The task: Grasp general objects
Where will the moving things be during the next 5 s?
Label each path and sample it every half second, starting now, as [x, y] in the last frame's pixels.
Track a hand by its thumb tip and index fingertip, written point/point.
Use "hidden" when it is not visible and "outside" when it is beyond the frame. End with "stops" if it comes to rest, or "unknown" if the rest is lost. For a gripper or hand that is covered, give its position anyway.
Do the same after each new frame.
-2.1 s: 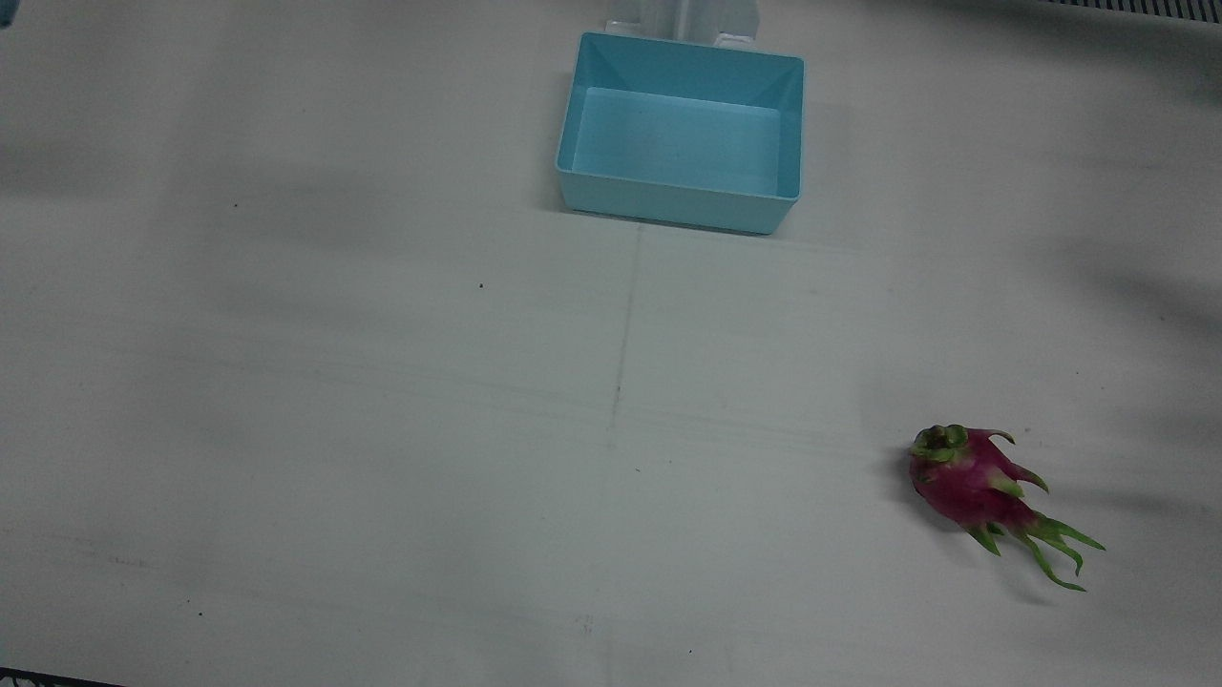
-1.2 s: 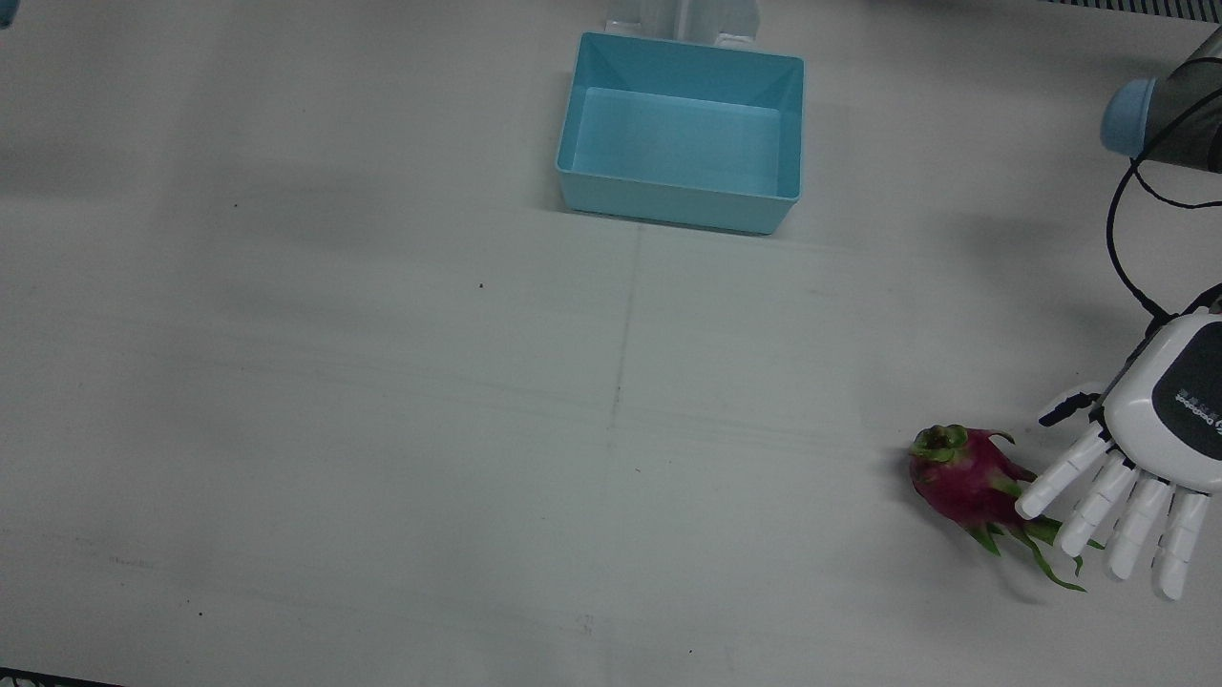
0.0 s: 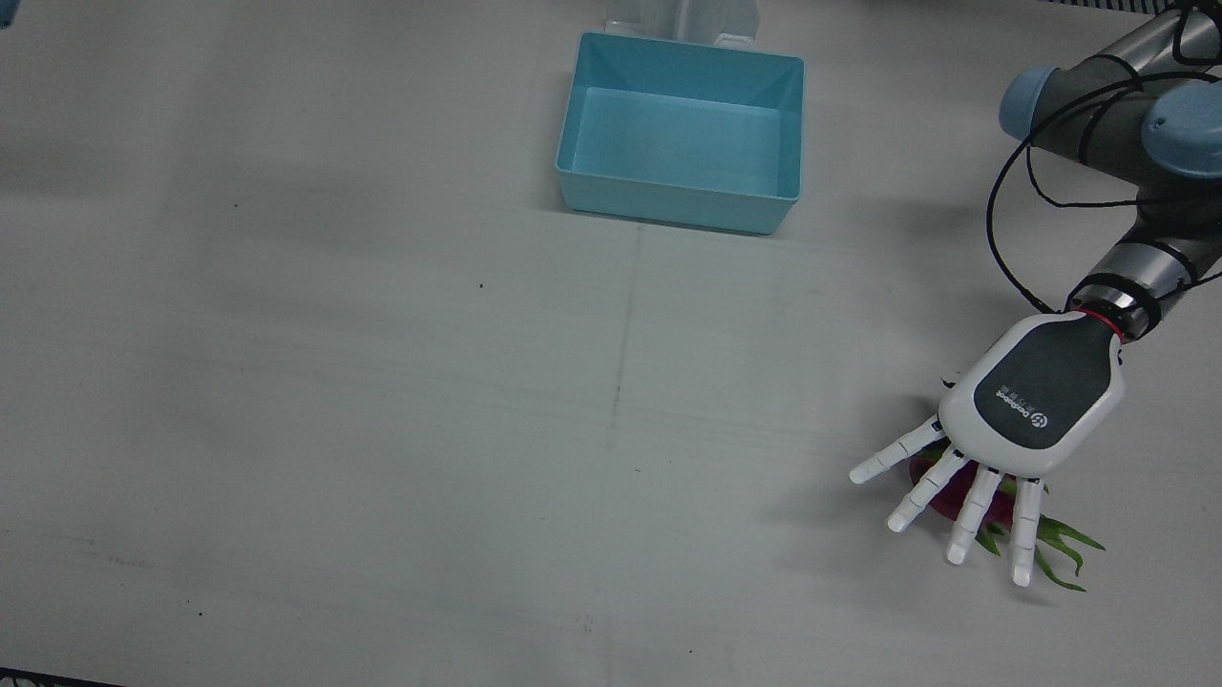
pink dragon fruit: [981, 489] [981, 489] [981, 489] [981, 489] [988, 486] [994, 483] [995, 477] [946, 440] [896, 402] [844, 336] [790, 259]
white robot hand: [945, 384]/[853, 479] [936, 389]/[846, 490] [935, 398]/[849, 502] [950, 410]/[868, 516] [955, 416]/[894, 511] [959, 422]/[920, 505] [957, 424]/[939, 496] [909, 389]/[897, 459] [860, 354]/[855, 421] [821, 278]/[793, 343] [780, 198]/[734, 257]

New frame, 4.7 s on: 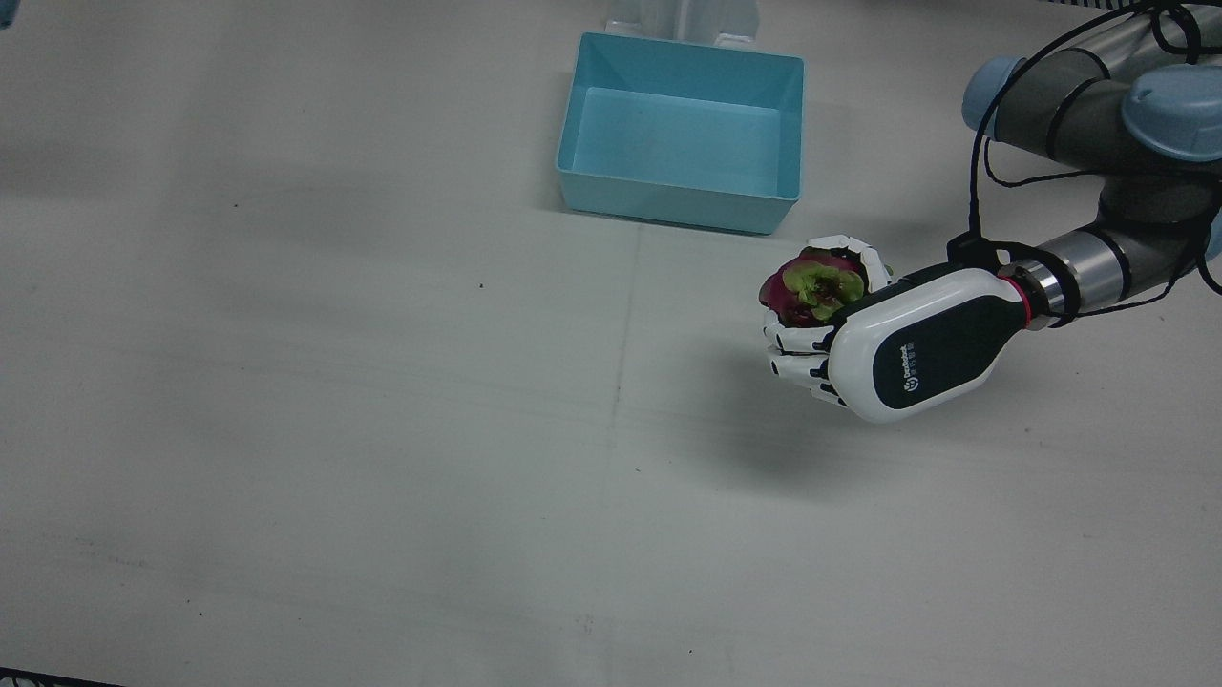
pink dragon fruit: [825, 311] [770, 230] [716, 149] [658, 78] [650, 73] [659, 88] [667, 104] [669, 117] stops
white robot hand: [808, 248]/[769, 313] [765, 170]/[715, 226] [722, 93]/[660, 139] [671, 20]/[601, 61] [682, 8]/[593, 56] [717, 15]/[603, 74] [751, 23]/[612, 92] [780, 115]/[642, 200] [915, 277]/[816, 411] [1054, 410]/[993, 590] outside

